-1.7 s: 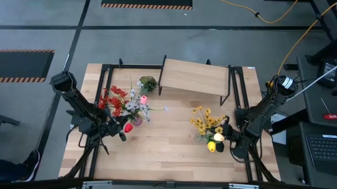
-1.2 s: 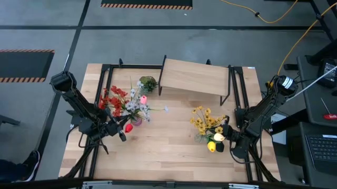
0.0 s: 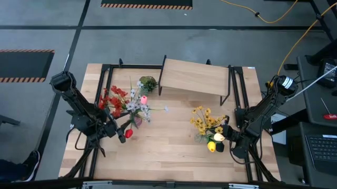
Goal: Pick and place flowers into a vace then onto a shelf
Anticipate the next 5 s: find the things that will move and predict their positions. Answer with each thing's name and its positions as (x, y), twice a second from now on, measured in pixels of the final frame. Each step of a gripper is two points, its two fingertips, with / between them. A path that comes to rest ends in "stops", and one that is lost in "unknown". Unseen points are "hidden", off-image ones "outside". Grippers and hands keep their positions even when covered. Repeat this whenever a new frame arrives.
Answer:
robot's left gripper: (130, 113)/(134, 119) (131, 114)/(134, 120) (135, 122)/(138, 127) (143, 136)/(146, 141) (142, 147)/(145, 153) (142, 142)/(145, 147) (160, 148)/(160, 153) (153, 144)/(153, 146) (135, 138)/(137, 140) (131, 135)/(135, 139) (130, 130)/(135, 133)

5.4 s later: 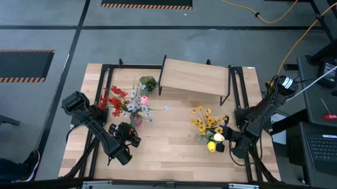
red tulip with green stem: (133, 124) (133, 124) (134, 125) (135, 131) (133, 132) (130, 133) (128, 133) (123, 135) (114, 142) (108, 146) (110, 150)
pink vase with red and white flowers: (131, 107) (131, 107) (132, 107) (135, 108) stops
robot's left gripper: (129, 128)/(134, 130) (131, 125)/(136, 127) (134, 130)/(134, 130) (136, 132)/(136, 132) (138, 125)/(138, 125) (136, 121)/(136, 121) (127, 132)/(127, 132) (117, 141)/(117, 141) (106, 150)/(106, 150) (93, 161)/(93, 161) (92, 161)/(92, 161)

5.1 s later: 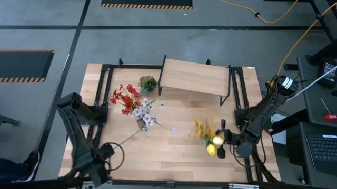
red tulip with green stem: (111, 150) (128, 151) (138, 147) (142, 144) (142, 144) (142, 144) (142, 144) (140, 144) (137, 144) (137, 148) (138, 148)
robot's left gripper: (95, 161)/(95, 161) (110, 157)/(110, 157) (121, 149)/(121, 149) (124, 145)/(124, 145) (124, 146)/(124, 146) (124, 146)/(124, 146) (125, 145)/(125, 145) (123, 146)/(123, 146) (125, 144)/(125, 145) (126, 150)/(126, 150) (127, 151)/(127, 151)
robot's right gripper: (205, 136)/(205, 135) (208, 154)/(207, 153) (206, 161)/(206, 160) (186, 158)/(186, 157) (173, 159)/(173, 158) (164, 161)/(163, 159) (159, 156)/(158, 150) (159, 150)/(158, 144) (159, 147)/(158, 142) stops

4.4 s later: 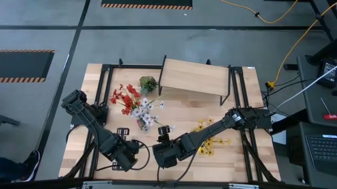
red tulip with green stem: (137, 148) (137, 148) (138, 148) (138, 148) (138, 148) (138, 148) (138, 148) (138, 148) (137, 147) (136, 148) (136, 155)
robot's right gripper: (159, 147)/(158, 141) (158, 147)/(158, 141) (158, 146)/(157, 141) (157, 149)/(156, 143) (158, 148)/(157, 143) (160, 149)/(160, 144) (161, 146)/(161, 146) (164, 145)/(164, 145) (164, 145)/(164, 145) (164, 147)/(164, 147) (164, 149)/(164, 149)

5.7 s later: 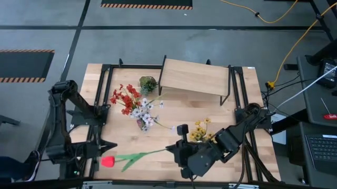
red tulip with green stem: (135, 156) (135, 124) (157, 119) (187, 124) (185, 144) (187, 138) (174, 121) (176, 111) (168, 117) stops
robot's left gripper: (118, 145)/(118, 145) (125, 152)/(125, 152) (128, 154)/(128, 154) (144, 146)/(144, 147) (168, 142)/(167, 148) (177, 127)/(175, 135) (180, 121)/(179, 129) (182, 111)/(182, 119) (182, 116)/(181, 123) (183, 118)/(182, 122) (183, 117)/(182, 120)
robot's right gripper: (167, 149)/(167, 149) (168, 129)/(168, 129) (182, 121)/(182, 121) (194, 121)/(194, 121) (193, 135)/(193, 135) (191, 136)/(191, 136) (180, 124)/(180, 124) (179, 121)/(179, 121) (178, 118)/(178, 118) stops

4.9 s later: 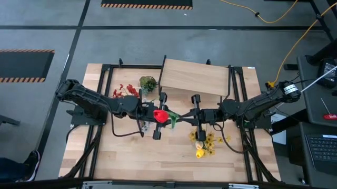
red tulip with green stem: (170, 117) (170, 116) (155, 114) (137, 125) (129, 123) (123, 121) (127, 118) (122, 123) (118, 125) (119, 130) (128, 145)
robot's left gripper: (183, 117)/(182, 120) (183, 117)/(183, 117) (169, 113)/(169, 114) (148, 129)/(148, 129) (133, 127)/(133, 128) (136, 123)/(136, 123) (138, 118)/(138, 118) (134, 123)/(134, 123) (129, 123)/(129, 124) (130, 133)/(130, 133) (134, 143)/(134, 143)
robot's right gripper: (178, 118)/(178, 118) (178, 119)/(178, 119) (192, 117)/(191, 110) (202, 106)/(202, 106) (198, 109)/(198, 109) (196, 105)/(196, 105) (192, 105)/(192, 105) (194, 100)/(194, 100) (193, 103)/(193, 103) stops

